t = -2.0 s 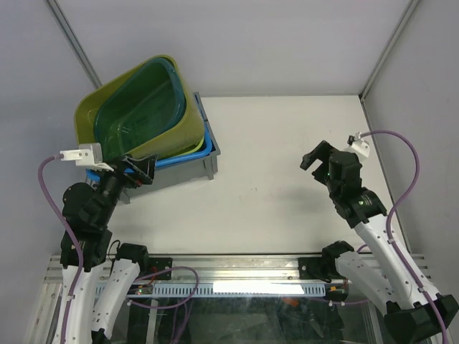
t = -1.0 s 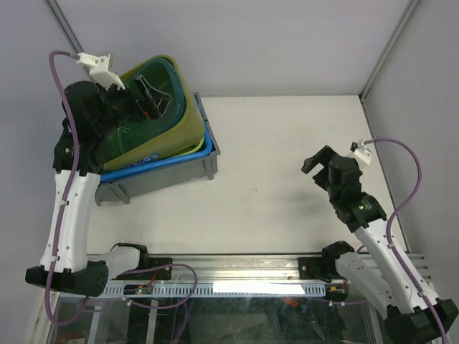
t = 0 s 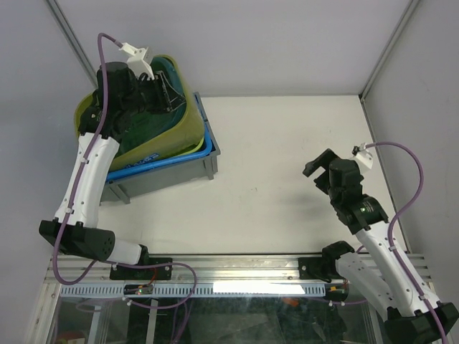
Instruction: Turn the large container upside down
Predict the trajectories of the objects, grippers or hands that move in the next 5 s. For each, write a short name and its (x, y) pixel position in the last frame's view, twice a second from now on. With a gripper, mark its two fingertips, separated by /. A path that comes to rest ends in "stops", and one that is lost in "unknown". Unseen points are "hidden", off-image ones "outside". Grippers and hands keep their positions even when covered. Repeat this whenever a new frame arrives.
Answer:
translucent teal tub: (139, 111) (145, 97) (154, 72) (170, 34) (241, 27) (276, 83) (301, 114) (324, 127) (330, 136) (334, 146) (331, 153)
robot's left gripper: (179, 99)/(185, 99) (170, 87)/(175, 87) (167, 71)/(171, 72) (169, 36)/(171, 37) (211, 31)/(210, 35) (284, 88)/(285, 89) (301, 84)/(301, 83) (314, 95)/(313, 92) (310, 99)/(309, 96) (304, 127)/(300, 106) (291, 148)/(294, 126)
robot's right gripper: (309, 164)/(329, 180) (318, 151)/(337, 167) (308, 149)/(327, 157) (293, 144)/(310, 144) (331, 133)/(357, 136) (374, 128)/(405, 144) (392, 133)/(423, 156) (407, 130)/(439, 153) (394, 133)/(425, 153) (366, 145)/(395, 159) (353, 150)/(383, 161)

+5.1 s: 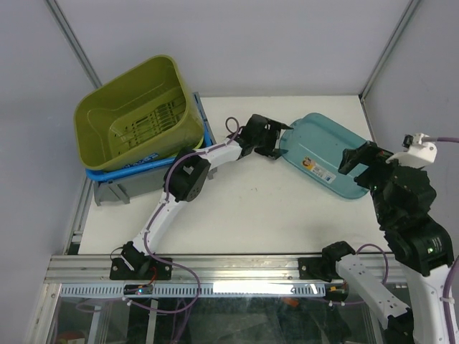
translucent teal tub: (329, 155) (330, 159) (330, 159) (334, 156) (339, 149) (343, 142) (345, 141) (349, 140) (351, 140) (354, 138) (356, 136)
robot's left gripper: (287, 151)/(292, 129) (278, 145)/(293, 128) (282, 124)/(305, 117) (269, 105)/(299, 109) (272, 158)/(299, 167) (268, 161)/(295, 172) (255, 177)/(280, 188) (254, 176)/(280, 187) (250, 149)/(279, 162) (225, 140)/(258, 148) (167, 105)/(201, 101)
robot's right gripper: (346, 149)/(377, 161) (337, 154)/(366, 164) (313, 170)/(338, 179) (286, 175)/(306, 187) (288, 125)/(305, 138) (284, 121)/(304, 129) (279, 128)/(300, 129) (292, 113)/(313, 116) (294, 117)/(315, 120) (302, 123)/(324, 126) (278, 120)/(300, 123)

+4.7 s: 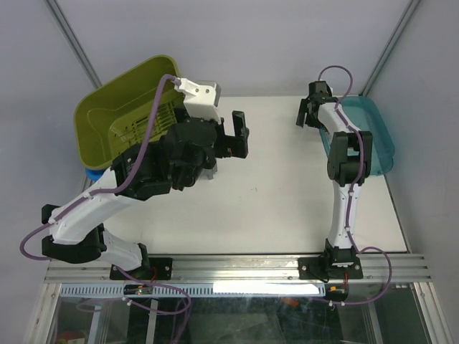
olive slotted basket: (138, 115) (138, 115) (138, 115) (173, 96) (209, 78) (256, 65) (285, 120) (270, 133) (244, 134) (248, 137) (254, 140)
blue tub: (145, 136) (145, 136) (145, 136) (142, 132) (140, 128) (138, 125) stops
grey crate: (152, 153) (152, 153) (152, 153) (150, 149) (149, 145) (147, 142) stops
robot's left gripper: (211, 126)/(247, 130) (157, 103)/(190, 98) (180, 92)/(198, 89) (182, 93)/(183, 93) (152, 53)/(154, 54) (245, 68)/(245, 69) (289, 127)/(289, 127) (254, 130)/(253, 129) (225, 138)/(225, 138) (222, 139)/(222, 139) (224, 142)/(221, 140)
robot's right gripper: (304, 125)/(325, 129) (269, 116)/(293, 118) (289, 143)/(313, 146) (290, 144)/(314, 147) (306, 138)/(332, 144) (369, 144)/(394, 160) (392, 146)/(418, 165) (361, 138)/(385, 155) (290, 141)/(310, 136) (265, 161)/(271, 151) (271, 154)/(271, 154)

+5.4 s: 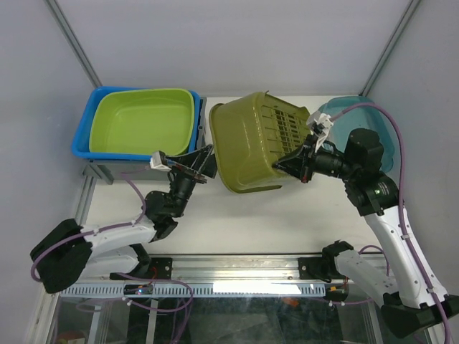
olive slotted basket: (259, 142) (278, 120) (286, 115) (289, 129) (283, 137) (277, 145) (273, 148) (277, 135) (279, 130) (280, 124) (281, 120)
robot's left gripper: (219, 150)/(210, 143) (179, 143)/(173, 136) (182, 147)/(182, 137) (177, 151)/(178, 141) (165, 149)/(166, 138) (161, 148)/(165, 138) (131, 140)/(144, 131) (145, 147)/(169, 139) (165, 150)/(194, 145) (165, 155)/(193, 148) (164, 147)/(191, 140)
robot's right gripper: (274, 162)/(274, 162) (272, 131)/(272, 131) (267, 91)/(267, 91) (264, 83)/(264, 83) (264, 100)/(264, 100) (259, 76)/(271, 93) (235, 206)/(246, 193) (257, 174)/(279, 173) (245, 167)/(266, 164) (251, 166)/(273, 165) (267, 155)/(289, 158)

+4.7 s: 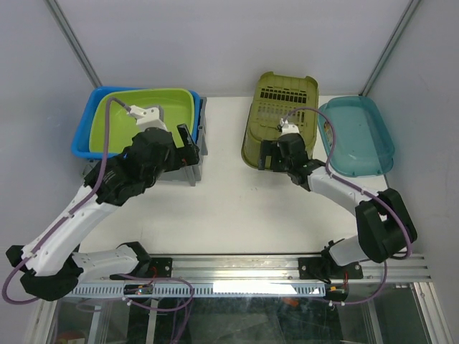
lime green tub: (143, 123) (143, 123) (143, 123) (143, 123) (143, 123) (143, 122) (148, 112) (168, 119) (163, 127) (172, 123) (189, 102)
robot's left gripper: (168, 155)/(196, 148) (172, 133)/(198, 127) (183, 105)/(203, 101) (189, 108)/(200, 106) (188, 103)/(194, 102) (192, 103)/(192, 103) (182, 81)/(183, 81) (218, 107)/(218, 107) (218, 127)/(235, 130) (217, 131)/(219, 132) (219, 84)/(220, 85)
robot's right gripper: (258, 160)/(280, 161) (272, 154)/(293, 158) (275, 159)/(296, 160) (275, 172)/(296, 173) (274, 173)/(295, 174) (274, 174)/(295, 175) (278, 163)/(299, 164) (275, 154)/(292, 154) (254, 165)/(268, 169) (254, 165)/(269, 169) (299, 136)/(322, 140)

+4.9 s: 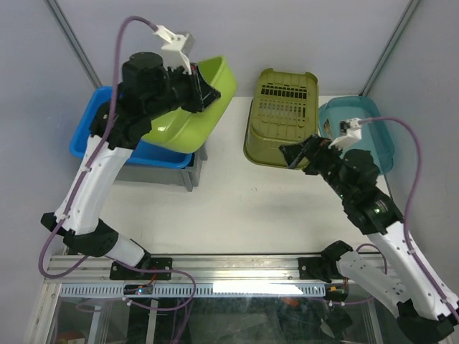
lime green tub: (184, 105) (210, 91) (260, 143) (249, 176) (251, 186) (273, 190) (278, 193) (283, 192) (272, 189) (272, 191) (269, 187)
robot's left gripper: (219, 94)/(220, 94) (209, 80)/(209, 81) (254, 119)/(253, 118) (231, 141)/(230, 140) (233, 160)/(224, 142) (246, 178)/(250, 159) (246, 186)/(261, 171) (252, 178)/(274, 172) (245, 168)/(267, 164) (241, 167)/(253, 156) (242, 161)/(243, 147)
robot's right gripper: (282, 146)/(303, 149) (365, 122)/(391, 139) (382, 122)/(408, 141) (380, 124)/(407, 143) (370, 129)/(397, 146) (361, 131)/(387, 147) (349, 135)/(376, 149) (337, 138)/(365, 150) (334, 136)/(361, 148) (288, 152)/(313, 146) (263, 167)/(277, 152)

